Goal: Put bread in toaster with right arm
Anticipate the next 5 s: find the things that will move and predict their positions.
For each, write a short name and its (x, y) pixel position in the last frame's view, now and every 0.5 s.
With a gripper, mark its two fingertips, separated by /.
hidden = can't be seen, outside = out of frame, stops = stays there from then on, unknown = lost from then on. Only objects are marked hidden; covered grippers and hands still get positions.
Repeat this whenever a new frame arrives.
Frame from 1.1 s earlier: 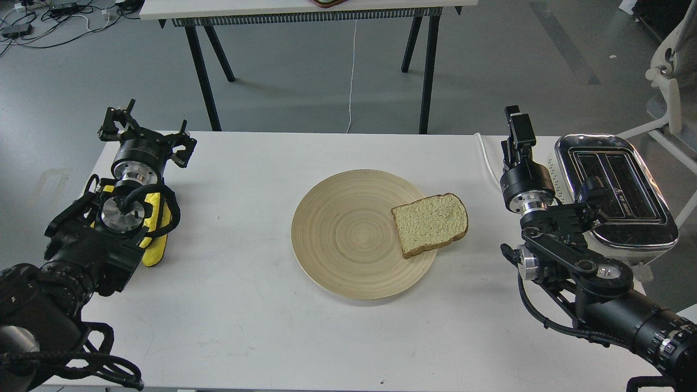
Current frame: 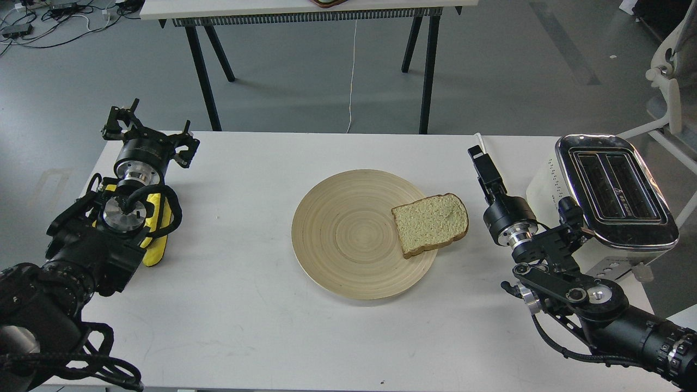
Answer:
slice of bread: (430, 224) (430, 224) (430, 224) (432, 215) (511, 161) (651, 107) (656, 157) (631, 169) (604, 182) (597, 185) (597, 185)
robot's right gripper: (475, 150)/(484, 175) (481, 174)/(493, 197) (461, 197)/(470, 213) (454, 211)/(454, 211) (534, 119)/(534, 119) outside outside (671, 147)/(674, 150) (633, 145)/(659, 162) (577, 74)/(582, 103) (510, 92)/(483, 129)

